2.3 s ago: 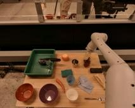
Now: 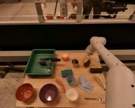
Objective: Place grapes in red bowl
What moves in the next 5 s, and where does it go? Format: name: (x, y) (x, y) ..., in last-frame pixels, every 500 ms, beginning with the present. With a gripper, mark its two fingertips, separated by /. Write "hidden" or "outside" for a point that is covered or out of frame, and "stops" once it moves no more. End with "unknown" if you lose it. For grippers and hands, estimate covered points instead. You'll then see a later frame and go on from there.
dark red grapes: (87, 63) (87, 62) (87, 62) (86, 62) (86, 62) (86, 62) (84, 62) (82, 62) (79, 62) (77, 61) (74, 61)
robot's right gripper: (85, 61)/(85, 50) (85, 61)/(85, 51) (87, 61)/(86, 51) (88, 63)/(84, 53) (90, 64)/(84, 54) (89, 65)/(83, 55) (87, 64)/(83, 58) (85, 61)/(84, 60) (85, 60)/(84, 58) (84, 57)/(83, 57) (83, 57)/(82, 56)

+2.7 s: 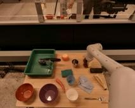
dark red grapes: (85, 62) (83, 62) (81, 62) (78, 62) (76, 61) (73, 61) (71, 61) (69, 61) (66, 60) (64, 60) (61, 60)
robot's right gripper: (88, 65)/(82, 56) (86, 62)/(83, 59) (84, 61)/(84, 60) (84, 59)/(84, 58) (84, 57)/(83, 57) (82, 56)/(82, 56) (79, 56)/(78, 55) (77, 56)/(76, 56) (72, 57)/(71, 56) (67, 57)/(67, 57) (62, 58)/(61, 58)

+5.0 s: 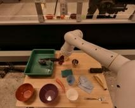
dark red grapes: (61, 60) (59, 59) (57, 59) (55, 58) (53, 58) (51, 57) (49, 57) (48, 56) (46, 56) (44, 55) (42, 55)
robot's right gripper: (62, 58)/(61, 58) (57, 59)/(56, 59) (53, 59)/(52, 59) (51, 59)/(48, 57) (50, 57)/(49, 56) (48, 56)/(47, 55) (46, 55)/(45, 54) (44, 54)/(42, 54) (43, 54)/(42, 53) (43, 53)/(41, 52) (43, 53)/(40, 52)

